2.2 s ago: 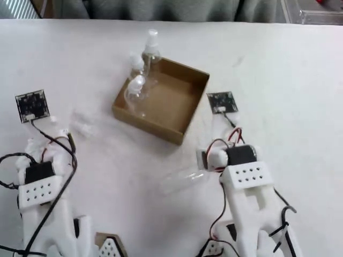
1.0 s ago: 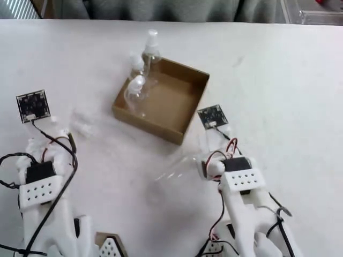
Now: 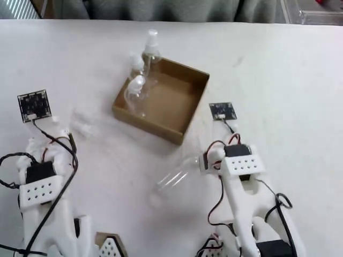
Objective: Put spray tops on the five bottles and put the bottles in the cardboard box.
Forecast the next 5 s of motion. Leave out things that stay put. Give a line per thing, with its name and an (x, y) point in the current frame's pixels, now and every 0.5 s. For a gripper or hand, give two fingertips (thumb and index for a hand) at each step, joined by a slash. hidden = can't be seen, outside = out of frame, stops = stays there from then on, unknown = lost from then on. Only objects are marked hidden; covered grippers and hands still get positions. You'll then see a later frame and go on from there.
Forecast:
clear plastic bottle: (176, 176) (171, 174) (170, 174) (170, 174) (172, 175) (181, 175) (203, 174) (213, 174) stops
clear plastic bottle: hidden hidden hidden (240, 169) (240, 169) (240, 169) hidden (254, 166) hidden hidden hidden
right gripper: (206, 165)/(214, 163) (193, 158)/(201, 156) (192, 153)/(200, 151) (175, 165)/(182, 161) (164, 174)/(171, 169) (174, 174)/(181, 170) (201, 169)/(208, 167) (207, 170)/(215, 168) (207, 162)/(220, 160) (206, 167)/(222, 164) (202, 169)/(224, 165)

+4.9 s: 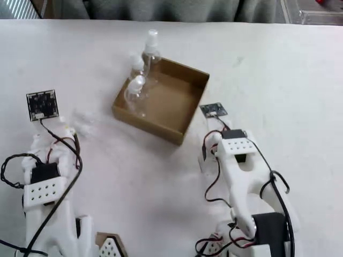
clear plastic bottle: (213, 174) (213, 174) (214, 173) (215, 172) (216, 171) (216, 170) (222, 143) (217, 101) (174, 108) (138, 153) (132, 158)
white spray top with tube: (91, 120) (91, 120) (91, 120) (91, 120) (91, 121) (89, 121) hidden hidden (35, 43) (54, 22) (79, 55)
white spray top with tube: (90, 135) (90, 135) (90, 135) (90, 135) (90, 136) (90, 142) (87, 145) stops
left gripper: (62, 141)/(69, 139) (62, 141)/(69, 139) (66, 135)/(77, 128) (70, 128)/(86, 117) (75, 123)/(92, 108) (78, 123)/(90, 112) (71, 106)/(83, 97) (62, 82)/(76, 73) (31, 36)/(47, 28) (33, 9)/(64, 1) (60, 35)/(95, 32)
right gripper: (203, 170)/(224, 166) (200, 165)/(226, 160) (200, 165)/(225, 160) (200, 165)/(224, 160) (201, 165)/(223, 160) (201, 165)/(224, 160) (208, 141)/(232, 134) (200, 96)/(229, 84) (155, 102)/(188, 86) (115, 155)/(138, 130) (110, 163)/(131, 135)

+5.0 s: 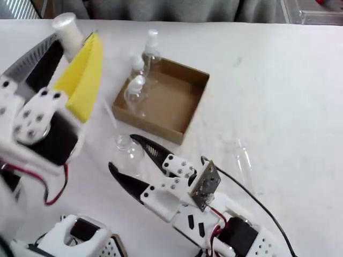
clear plastic bottle: (132, 158) (132, 158) (132, 158) (132, 159) (132, 159) (133, 159) (135, 160) (138, 158) (150, 142) (168, 116) (186, 91)
white spray top with tube: (79, 55) (79, 66) (80, 69) (86, 68) (106, 88) (113, 119) (121, 131) (126, 136) (142, 122) (166, 93) (190, 65)
left gripper: (60, 35)/(95, 32) (58, 50)/(94, 45) (60, 53)/(95, 48) (68, 51)/(101, 47) (93, 74)/(120, 73) (99, 105)/(125, 106) (109, 119)/(132, 122) (114, 130)/(144, 142) (100, 138)/(128, 152) (76, 141)/(94, 148) (52, 144)/(60, 144)
right gripper: (110, 163)/(131, 135) (110, 163)/(131, 135) (110, 163)/(131, 135) (110, 163)/(131, 135) (110, 164)/(129, 136) (109, 165)/(130, 137) (110, 166)/(132, 138) (112, 162)/(134, 135) (126, 141)/(150, 118) (148, 110)/(174, 93) (170, 78)/(199, 68)

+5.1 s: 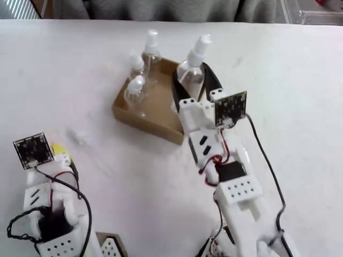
clear plastic bottle: (189, 86) (192, 66) (191, 66) (190, 73) (190, 75) (188, 73) (190, 74) stops
white spray top with tube: (195, 59) (199, 42) (197, 47) (195, 54) (193, 56) (192, 55) (194, 56) stops
right gripper: (175, 72)/(204, 63) (179, 54)/(204, 48) (180, 55)/(203, 50) (179, 62)/(202, 57) (179, 65)/(201, 59) (177, 63)/(199, 57) (179, 64)/(202, 58) (180, 65)/(203, 59) (180, 65)/(205, 59) (180, 66)/(206, 60) (179, 67)/(208, 60)
human hand: outside outside (223, 256)/(228, 250) (220, 255)/(227, 249) (218, 254)/(225, 248) (220, 253)/(226, 246) (223, 256)/(227, 250) (218, 255)/(225, 251) (213, 254)/(223, 252) (209, 254)/(221, 252) (207, 255)/(219, 254)

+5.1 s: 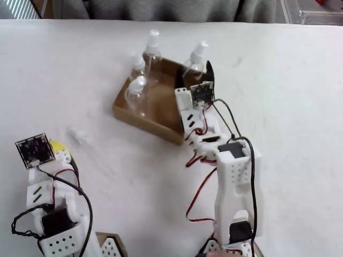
clear plastic bottle: (192, 76) (193, 81) stops
white spray top with tube: (196, 58) (198, 66) (194, 68) stops
left gripper: (46, 142)/(51, 140) (46, 142)/(51, 140) (46, 142)/(51, 140) (46, 142)/(51, 140) (46, 142)/(51, 140) (46, 142)/(51, 140) (46, 142)/(52, 140) (50, 143)/(57, 141) (64, 146)/(71, 145) stops
right gripper: (179, 67)/(208, 60) (178, 69)/(211, 60) (178, 69)/(211, 62) (184, 63)/(217, 59) (184, 61)/(220, 57) (215, 77)/(236, 75) (245, 116)/(256, 114) (246, 149)/(255, 148) (248, 158)/(258, 160) (245, 158)/(256, 160) (242, 158)/(254, 160)

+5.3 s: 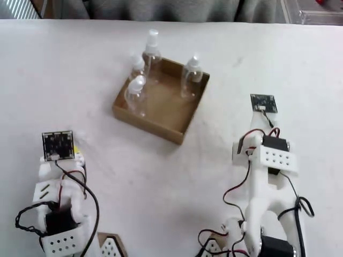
left gripper: (64, 146)/(71, 145) (64, 146)/(71, 145) (64, 146)/(71, 145) (64, 146)/(71, 145) (64, 146)/(71, 145) (60, 141)/(67, 139) (42, 132)/(49, 128) (56, 131)/(75, 121) (63, 135)/(82, 125) (69, 139)/(89, 129) (75, 143)/(95, 133)
right gripper: (240, 158)/(253, 160) (237, 162)/(254, 163) (237, 163)/(254, 164) (235, 163)/(255, 165) (231, 162)/(256, 165) stops

